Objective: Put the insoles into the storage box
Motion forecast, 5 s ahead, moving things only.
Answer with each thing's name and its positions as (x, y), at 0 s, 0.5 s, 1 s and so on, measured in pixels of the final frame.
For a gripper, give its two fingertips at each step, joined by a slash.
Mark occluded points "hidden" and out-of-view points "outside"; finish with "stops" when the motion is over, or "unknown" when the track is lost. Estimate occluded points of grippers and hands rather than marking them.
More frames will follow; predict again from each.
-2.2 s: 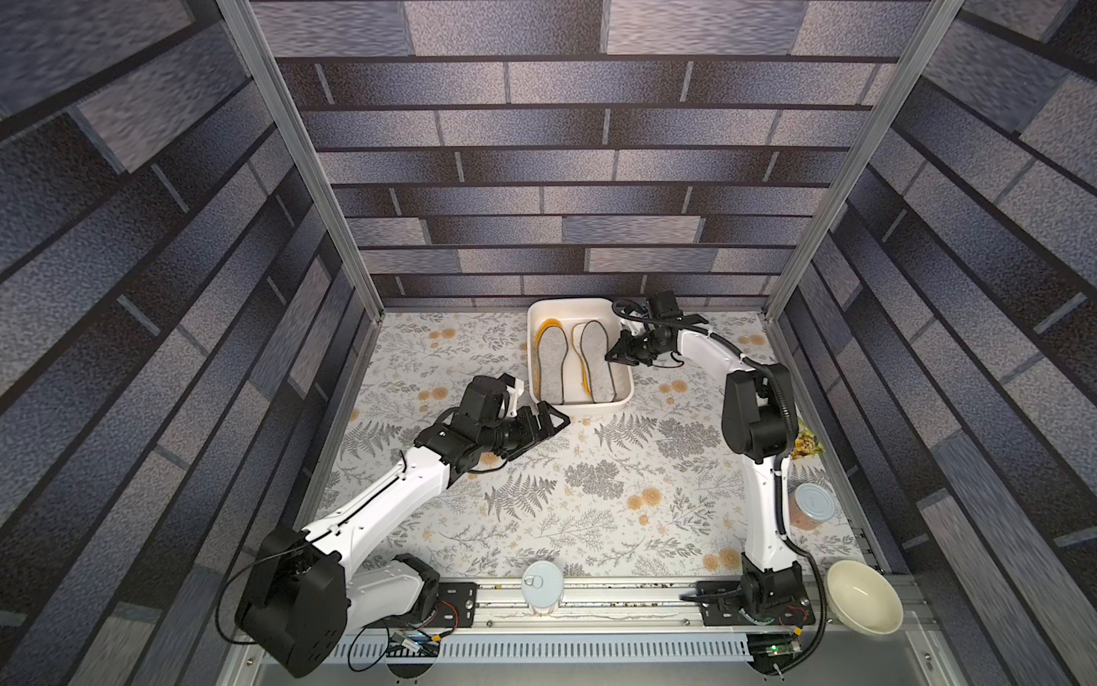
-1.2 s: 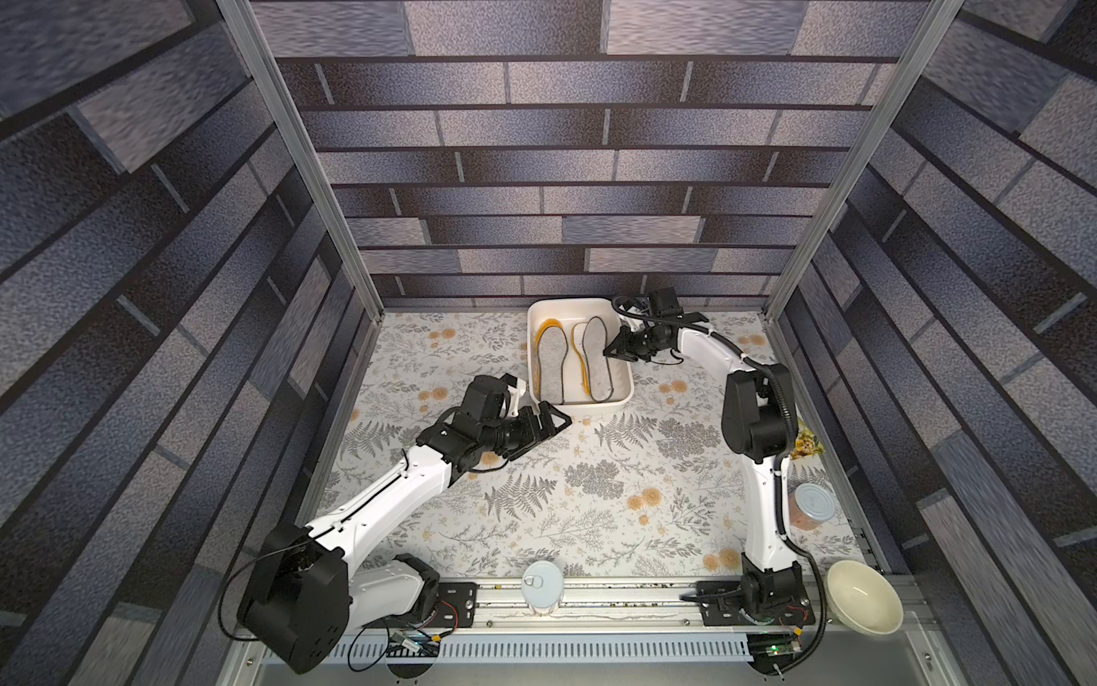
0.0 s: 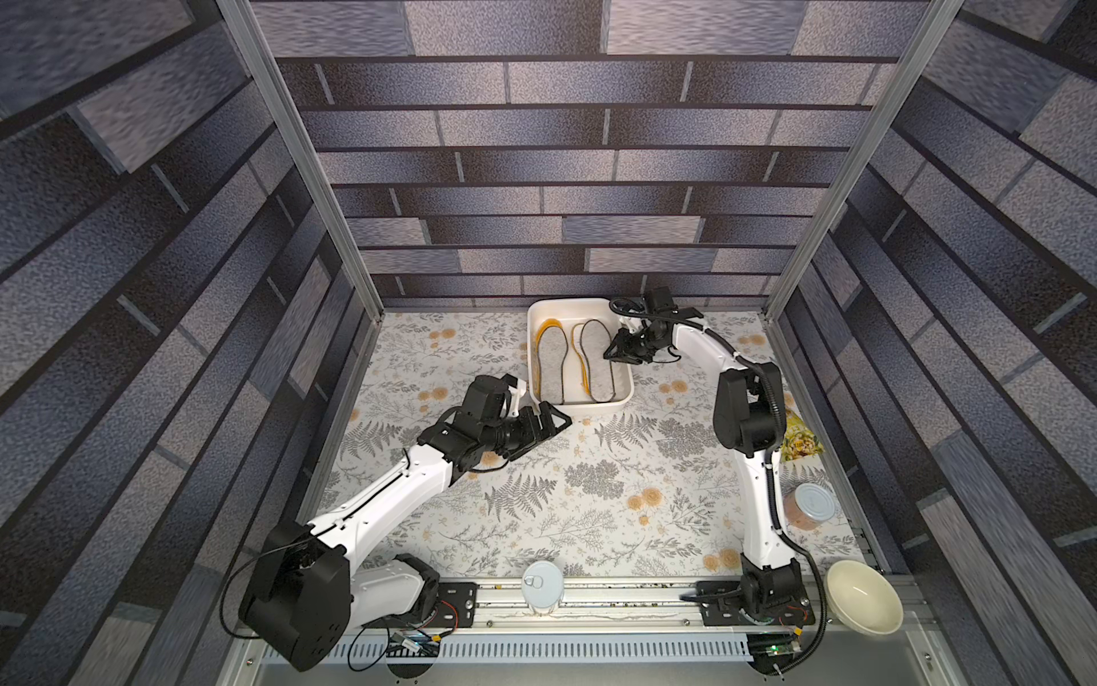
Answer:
robot's right gripper: (606, 356)/(613, 358) (602, 351)/(610, 354) (591, 358)/(612, 362) (592, 361)/(619, 365) (592, 357)/(623, 362) (588, 360)/(619, 365) (589, 360)/(618, 364) (589, 365)/(612, 366) (586, 359)/(610, 360) (583, 361)/(608, 359) (577, 354)/(606, 347)

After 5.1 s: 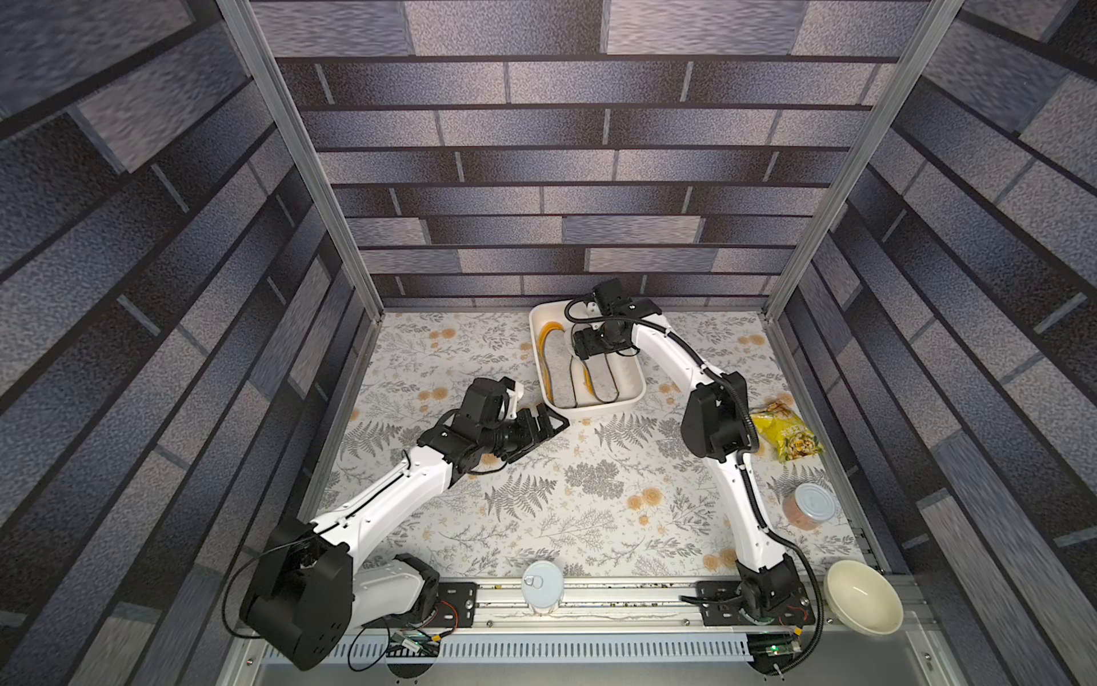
robot's left gripper: (539, 442)/(568, 423) (535, 443)/(565, 424) (525, 429)/(555, 410) (524, 429)/(553, 411) (523, 430)/(553, 411) (522, 430)/(551, 412) (522, 430)/(551, 412) (522, 432)/(551, 414) (522, 433)/(551, 414) (508, 417)/(542, 402) (441, 401)/(485, 393)
robot's right gripper: (577, 352)/(606, 345) (583, 363)/(614, 355) (584, 345)/(618, 336) (582, 365)/(614, 356) (583, 372)/(614, 365) (583, 369)/(609, 366) (586, 368)/(605, 367) (582, 368)/(612, 368) (582, 357)/(615, 357) (595, 344)/(631, 338) (653, 369)/(696, 359)

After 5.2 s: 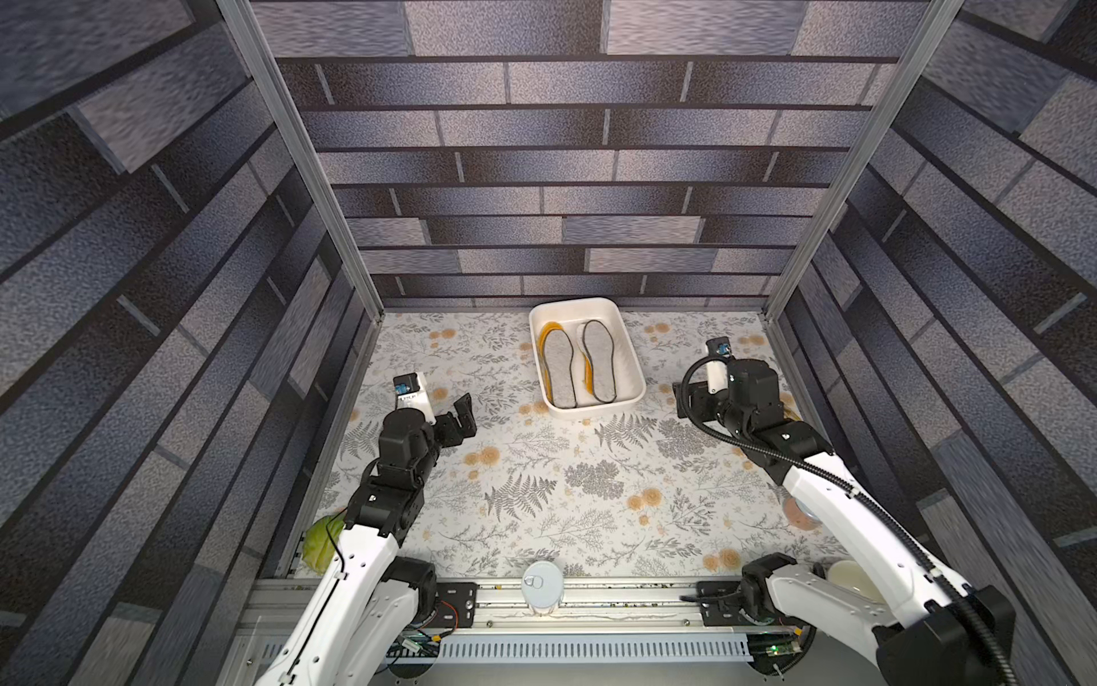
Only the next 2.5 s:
robot's left gripper: (423, 405)/(468, 397) (400, 416)/(443, 403) (401, 423)/(441, 410) (404, 411)/(443, 401) (411, 403)/(451, 395) (410, 402)/(450, 394)
robot's right gripper: (673, 386)/(718, 378) (677, 416)/(719, 410) (695, 399)/(738, 401) stops

